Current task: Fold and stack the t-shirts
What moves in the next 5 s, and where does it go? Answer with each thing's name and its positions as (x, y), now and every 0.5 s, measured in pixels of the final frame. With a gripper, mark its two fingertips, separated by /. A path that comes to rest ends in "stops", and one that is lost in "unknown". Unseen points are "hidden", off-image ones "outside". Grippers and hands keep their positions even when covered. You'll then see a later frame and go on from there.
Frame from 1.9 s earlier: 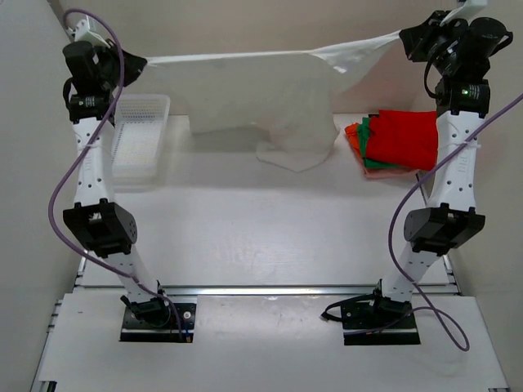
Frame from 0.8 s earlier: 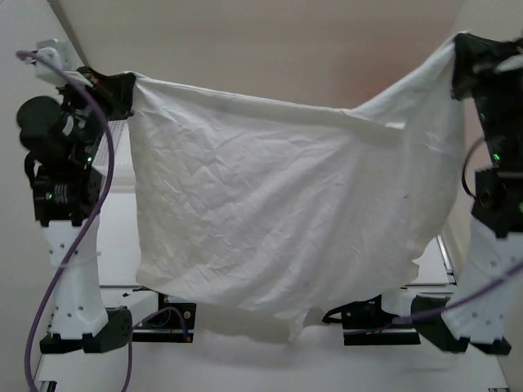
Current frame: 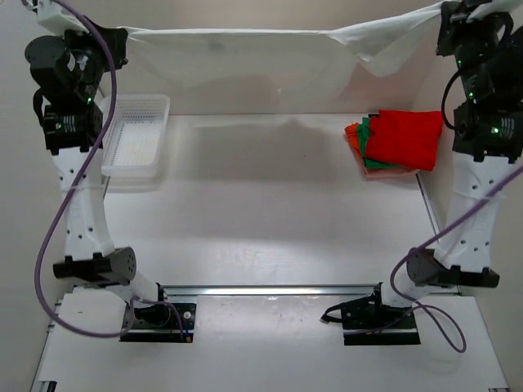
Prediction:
white t-shirt: (274, 69) (274, 139) (274, 194) (274, 202) (272, 201) (271, 198) stops
robot's left gripper: (122, 28)/(122, 28) (159, 151)/(159, 151) (173, 218)/(173, 218) (178, 232)/(178, 232) (179, 243)/(179, 243) (175, 235)/(175, 235) (172, 229)/(172, 229) (172, 227)/(172, 227) (184, 229)/(184, 229) (181, 229)/(181, 229) (178, 232)/(178, 232)
robot's right gripper: (442, 2)/(445, 2) (402, 136)/(405, 136) (376, 205)/(378, 205) (360, 217)/(362, 217) (353, 203)/(355, 203) (345, 186)/(346, 186) (340, 178)/(341, 178) (336, 174)/(338, 174) (336, 170)/(337, 170) (335, 169)/(336, 169) (334, 166)/(336, 166)

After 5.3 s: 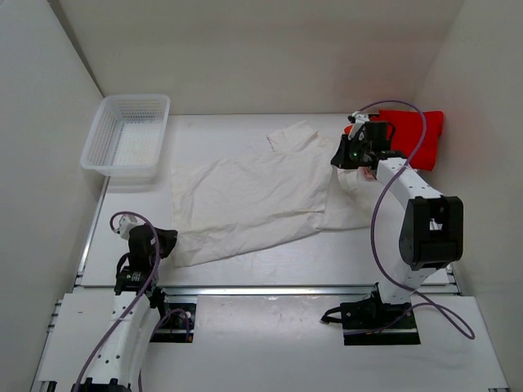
white t-shirt: (270, 195) (270, 195) (270, 195) (273, 197) (277, 201) (278, 201) (278, 205) stops
robot's left gripper: (174, 231)/(174, 231) (172, 233)/(178, 225) (187, 233)/(194, 228) (192, 243)/(198, 240) (191, 250)/(197, 247) (198, 240)/(204, 237) (193, 250)/(199, 248) (192, 184)/(200, 181) (183, 176)/(191, 172) (184, 167)/(195, 163) (189, 166)/(189, 166)
robot's right gripper: (332, 161)/(334, 161) (324, 157)/(345, 157) (340, 199)/(359, 200) (357, 223)/(359, 223) (353, 240)/(362, 241) (340, 227)/(356, 230) (334, 251)/(350, 254) (328, 177)/(352, 180) (315, 140)/(339, 139) (319, 135)/(342, 135) (314, 137)/(334, 138)

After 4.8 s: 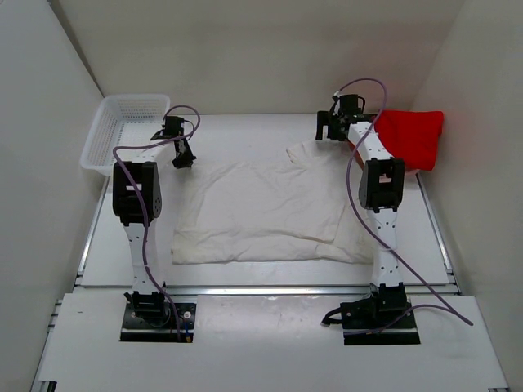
white t-shirt: (279, 207) (279, 207) (279, 207) (279, 207) (279, 207) (279, 207) (279, 207) (279, 207) (279, 208) (279, 209) (278, 218)
robot's left gripper: (189, 165)/(189, 165) (190, 166)/(190, 166) (189, 166)/(189, 166) (187, 160)/(187, 160) (192, 169)/(192, 169) (194, 169)/(194, 169) (193, 170)/(193, 170) (192, 167)/(192, 167) (193, 169)/(193, 169) (189, 169)/(189, 169) (186, 196)/(186, 196)
robot's right gripper: (317, 139)/(339, 140) (320, 139)/(322, 139) (322, 137)/(323, 138) (334, 130)/(335, 130) (318, 125)/(337, 127) (317, 138)/(322, 139) (317, 139)/(318, 140) (314, 132)/(334, 135) (315, 144)/(318, 145) (322, 145)/(323, 145) (345, 172)/(347, 171)

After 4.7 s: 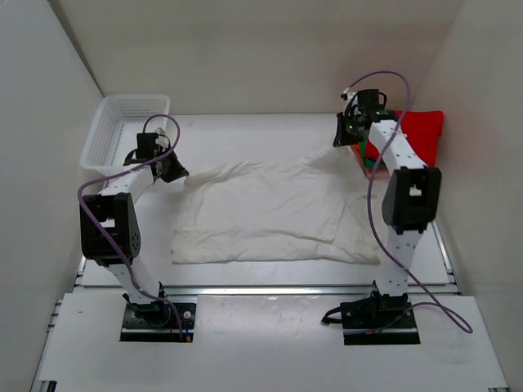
white t-shirt: (279, 209) (277, 223) (277, 228) (277, 229) (277, 229) (274, 227) (252, 212) (252, 212) (252, 212) (258, 209) (265, 214)
robot's left gripper: (187, 173)/(187, 173) (185, 206)/(185, 206) (179, 211)/(179, 211) (179, 218)/(179, 218) (177, 197)/(184, 193) (215, 226)/(221, 225) (231, 261)/(236, 260) (234, 166)/(239, 164) (258, 162)/(262, 160) (258, 153)/(263, 150) (254, 143)/(258, 140)
robot's right gripper: (334, 145)/(336, 145) (352, 191)/(354, 191) (352, 217)/(354, 217) (349, 234)/(351, 234) (348, 216)/(367, 220) (326, 227)/(347, 233) (267, 157)/(285, 155) (298, 151)/(305, 150) (260, 259)/(262, 258) (283, 252)/(284, 251) (291, 256)/(293, 255)

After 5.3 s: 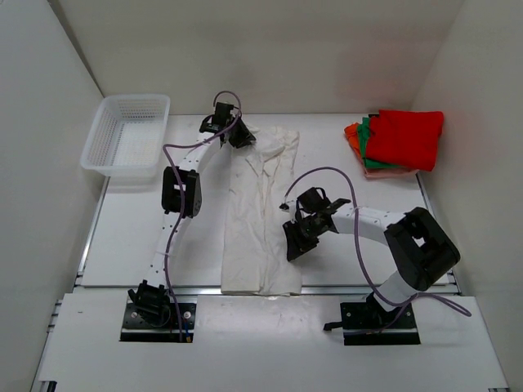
white t-shirt: (261, 213) (261, 213) (263, 210) (261, 205) (259, 201) (259, 201) (260, 202) (256, 214) (256, 194) (254, 181) (253, 180)
robot's left gripper: (249, 142)/(253, 139) (238, 134)/(243, 131) (252, 145)/(257, 142) (241, 141)/(246, 136) (222, 206)/(237, 201) (210, 264)/(224, 259) (229, 272)/(229, 272) (225, 291)/(225, 291) (226, 225)/(226, 225) (224, 187)/(224, 187) (209, 176)/(216, 165)
robot's right gripper: (288, 258)/(292, 256) (293, 245)/(306, 240) (299, 239)/(311, 237) (298, 240)/(311, 238) (290, 266)/(309, 265) (280, 276)/(298, 276) (287, 284)/(288, 284) (290, 294)/(291, 293) (289, 231)/(291, 231) (282, 191)/(284, 191) (294, 179)/(311, 181)

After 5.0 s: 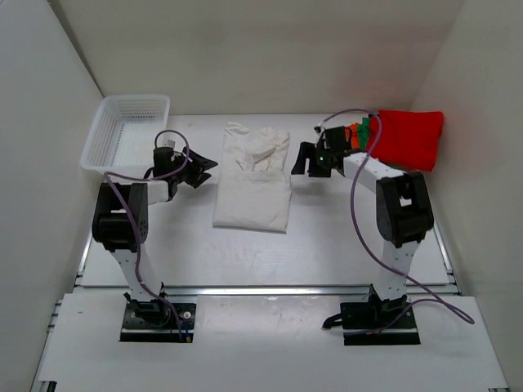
white t-shirt: (253, 180) (254, 180) (254, 191) (262, 220) (266, 209) (271, 194) (273, 190) (271, 188) (335, 144) (379, 127) (390, 135)
robot's left gripper: (211, 174)/(217, 164) (213, 226)/(225, 217) (220, 223)/(220, 223) (222, 278)/(222, 278) (228, 213)/(228, 213) (234, 157)/(238, 153) (248, 163)/(252, 160) (250, 188)/(252, 185) (231, 180)/(233, 176) (229, 183)/(231, 179) (230, 191)/(234, 186)
robot's right gripper: (291, 173)/(307, 175) (276, 230)/(294, 233) (277, 226)/(279, 227) (290, 283)/(291, 282) (297, 220)/(299, 221) (309, 169)/(318, 173) (301, 178)/(322, 187) (273, 183)/(292, 190) (308, 144)/(311, 145) (404, 122)/(408, 122) (410, 128)/(415, 128)

